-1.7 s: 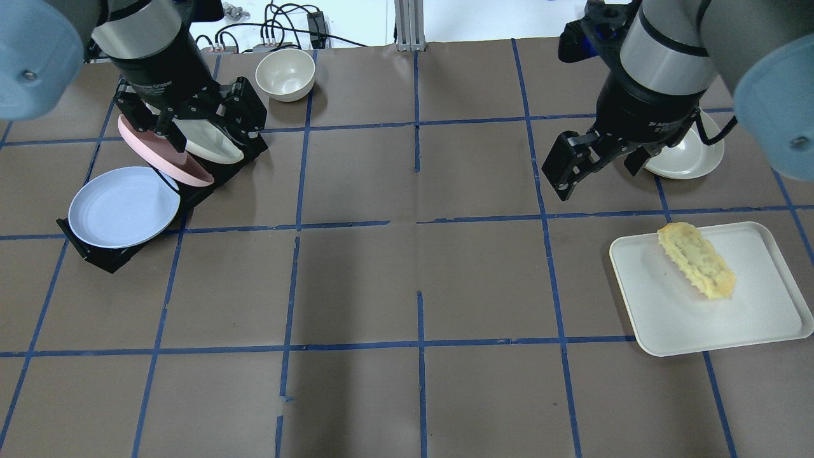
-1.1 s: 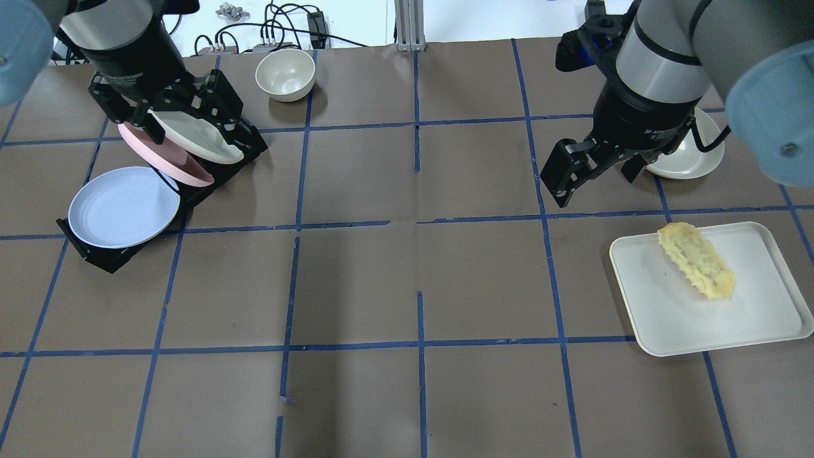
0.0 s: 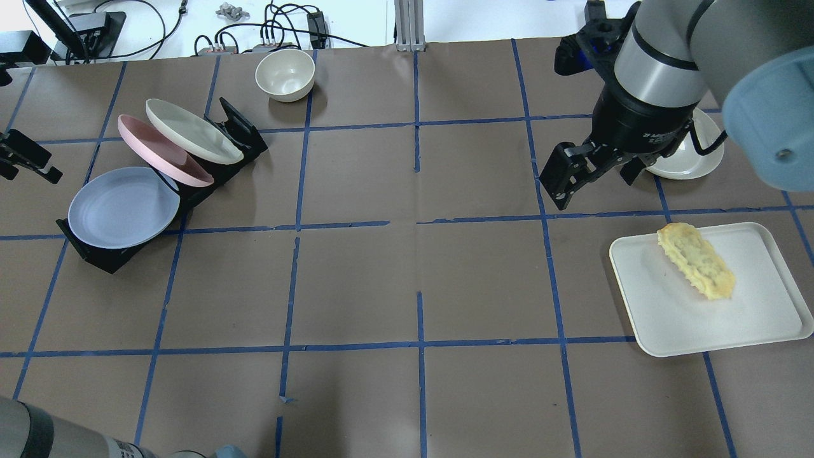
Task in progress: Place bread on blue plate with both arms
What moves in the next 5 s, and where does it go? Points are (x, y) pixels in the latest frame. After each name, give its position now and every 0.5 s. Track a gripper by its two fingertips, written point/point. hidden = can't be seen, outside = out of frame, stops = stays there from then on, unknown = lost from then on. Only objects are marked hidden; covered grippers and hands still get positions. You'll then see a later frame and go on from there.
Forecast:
blue plate: (123, 207) (123, 207) (123, 207) (123, 207) (117, 204) (110, 200) (89, 197) (77, 200) (134, 198) (272, 189) (379, 193)
yellow bread: (697, 260) (697, 260) (697, 260) (697, 260) (697, 260) (697, 260) (711, 268) (721, 258) (715, 231) (693, 217) (655, 222)
robot's left gripper: (15, 174)/(56, 177) (37, 183)/(73, 186) (57, 194)/(88, 194) (76, 207)/(102, 203) (87, 207)/(96, 206) (74, 192)/(76, 192) (51, 187)/(54, 187) (10, 190)/(14, 190) (77, 179)/(81, 179) (224, 172)/(228, 172) (339, 181)/(343, 181)
robot's right gripper: (560, 201)/(623, 180) (561, 200)/(624, 179) (564, 199)/(626, 177) (600, 214)/(651, 193) (640, 236)/(680, 214) (662, 243)/(697, 223) (674, 256)/(705, 241) (696, 236)/(703, 233) (687, 202)/(693, 200) (657, 189)/(663, 187) (628, 194)/(634, 192)

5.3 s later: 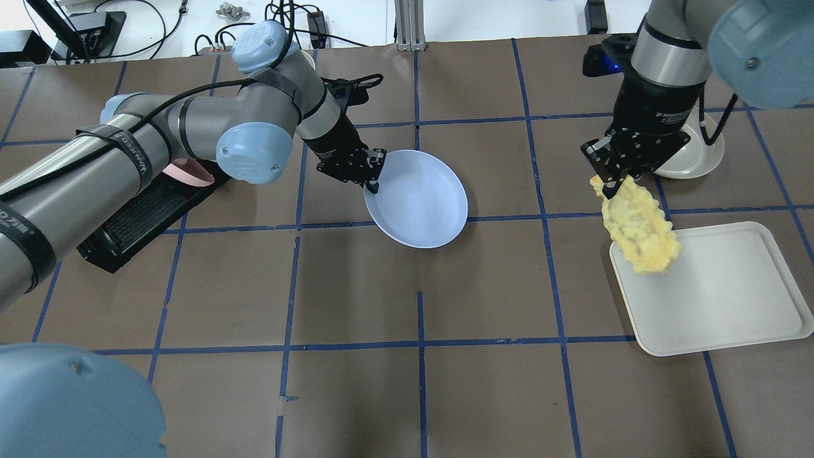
blue plate: (416, 198) (424, 214) (431, 224) stops
yellow bread: (637, 224) (556, 219) (488, 215) (454, 204) (441, 206) stops
robot's left gripper: (372, 189)/(375, 189) (383, 203)/(387, 203) (370, 205)/(387, 204) (294, 176)/(338, 171) (231, 168)/(286, 167) (200, 160)/(261, 161) (174, 149)/(240, 151) (174, 147)/(240, 149) (175, 148)/(241, 149) (163, 148)/(229, 146) (158, 147)/(224, 145)
robot's right gripper: (608, 196)/(614, 194) (534, 191)/(540, 189) (472, 188)/(477, 186) (440, 177)/(445, 176) (417, 189)/(442, 181) (418, 179)/(461, 166) (483, 149)/(533, 138) (559, 169)/(619, 163) (568, 175)/(631, 171) (567, 176)/(630, 171) (562, 181)/(624, 176)

